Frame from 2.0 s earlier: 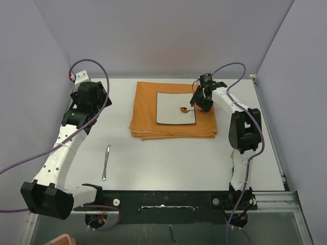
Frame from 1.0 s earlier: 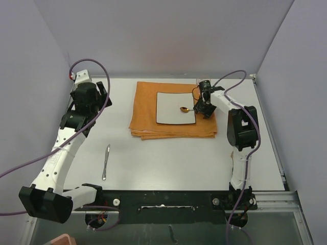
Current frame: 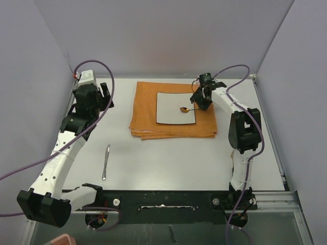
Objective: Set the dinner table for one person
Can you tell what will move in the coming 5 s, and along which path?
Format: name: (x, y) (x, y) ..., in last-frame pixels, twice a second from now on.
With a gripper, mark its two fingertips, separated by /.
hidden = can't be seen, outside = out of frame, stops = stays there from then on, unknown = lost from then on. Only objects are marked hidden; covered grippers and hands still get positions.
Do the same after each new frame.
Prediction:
iridescent copper spoon: (192, 110) (192, 110) (193, 109) (193, 109) (197, 114) (201, 115) (205, 109) (203, 111) stops
robot's right gripper: (193, 103)/(200, 108) (195, 105)/(202, 110) (198, 109)/(204, 114) (198, 109)/(204, 113) (199, 110)/(200, 110) (204, 111)/(205, 112) (214, 107)/(214, 108) (198, 114)/(198, 115) (207, 111)/(208, 112) (209, 113)/(209, 114) (205, 109)/(208, 111)

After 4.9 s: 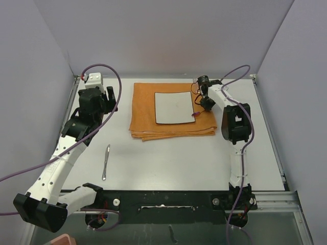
robot's left gripper: (96, 101)/(112, 99) (96, 100)/(112, 98) (96, 100)/(113, 98) (96, 103)/(112, 100) (103, 109)/(118, 108) (104, 114)/(119, 112) (103, 114)/(118, 112) (104, 113)/(119, 111) (104, 113)/(119, 111) (104, 114)/(119, 113) (102, 112)/(117, 110)
robot's right gripper: (206, 110)/(208, 111) (202, 108)/(209, 112) (198, 92)/(207, 94) (196, 110)/(204, 105) (212, 98)/(217, 94) (201, 118)/(205, 112) (200, 116)/(204, 110) (195, 113)/(198, 107) (196, 108)/(196, 107) (203, 100)/(204, 100) (204, 90)/(206, 89)

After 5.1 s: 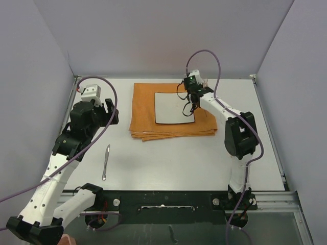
robot's left gripper: (102, 111)/(117, 110) (101, 112)/(117, 111) (101, 112)/(116, 111) (101, 112)/(117, 111) (99, 114)/(115, 113) (83, 131)/(94, 129) (93, 174)/(106, 170) (104, 163)/(116, 160) (104, 165)/(117, 162) (99, 172)/(110, 166) (101, 173)/(111, 166)
robot's right gripper: (201, 98)/(202, 98) (205, 110)/(207, 110) (203, 109)/(204, 109) (200, 107)/(201, 107) (191, 108)/(204, 107) (167, 107)/(175, 107) (178, 93)/(188, 94) (181, 107)/(190, 105) (187, 115)/(196, 112) (186, 120)/(195, 117) (186, 122)/(195, 119)

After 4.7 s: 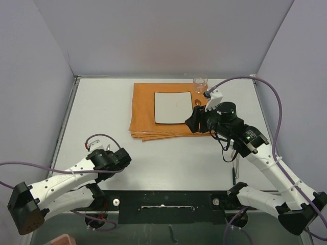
silver table knife: (106, 162) (106, 162) (106, 162) (106, 162) (107, 160) (121, 150) (133, 132) (141, 115) (146, 110) (146, 107) (144, 109)
robot's left gripper: (99, 176)/(110, 170) (104, 170)/(114, 164) (102, 169)/(111, 163) (102, 168)/(111, 162) (107, 163)/(109, 162) (119, 154)/(120, 154) (131, 135)/(133, 135) (142, 110)/(143, 110) (145, 110)/(146, 110) (147, 106)/(148, 106) (143, 111)/(145, 111)
robot's right gripper: (186, 121)/(195, 118) (186, 121)/(195, 118) (188, 121)/(198, 119) (191, 122)/(200, 119) (194, 117)/(204, 115) (196, 117)/(205, 114) (195, 117)/(204, 115) (197, 112)/(206, 110) (201, 113)/(210, 111) stops

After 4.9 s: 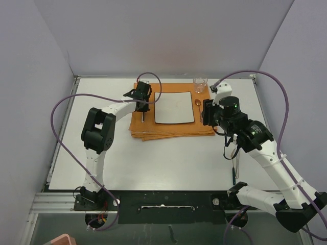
robot's left gripper: (143, 110)/(144, 110) (144, 111)/(146, 111) (138, 110)/(144, 111) (106, 109)/(113, 107) (97, 155)/(104, 150) (91, 168)/(96, 158) (84, 172)/(87, 161) (89, 177)/(92, 168) (94, 177)/(94, 175) (101, 172)/(101, 171) (108, 148)/(109, 147)
robot's right gripper: (203, 113)/(212, 111) (202, 113)/(211, 111) (200, 114)/(209, 111) (199, 116)/(208, 114) (198, 118)/(207, 115) (200, 122)/(209, 120) (205, 121)/(215, 118) (205, 118)/(215, 115) (206, 113)/(215, 110) (206, 113)/(215, 110) (207, 115)/(215, 113)

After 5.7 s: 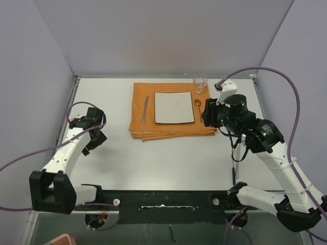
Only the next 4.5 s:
robot's left gripper: (87, 153)/(98, 145) (78, 170)/(88, 157) (84, 175)/(91, 162) (82, 165)/(92, 153) (84, 166)/(93, 153) (83, 165)/(93, 152) (81, 163)/(91, 150) (67, 162)/(78, 148) (65, 144)/(80, 134) (64, 140)/(81, 132)
robot's right gripper: (202, 115)/(211, 112) (193, 112)/(202, 109) (191, 113)/(200, 110) (178, 107)/(187, 104) (181, 110)/(190, 107) (184, 124)/(194, 118) (185, 133)/(194, 125) stops

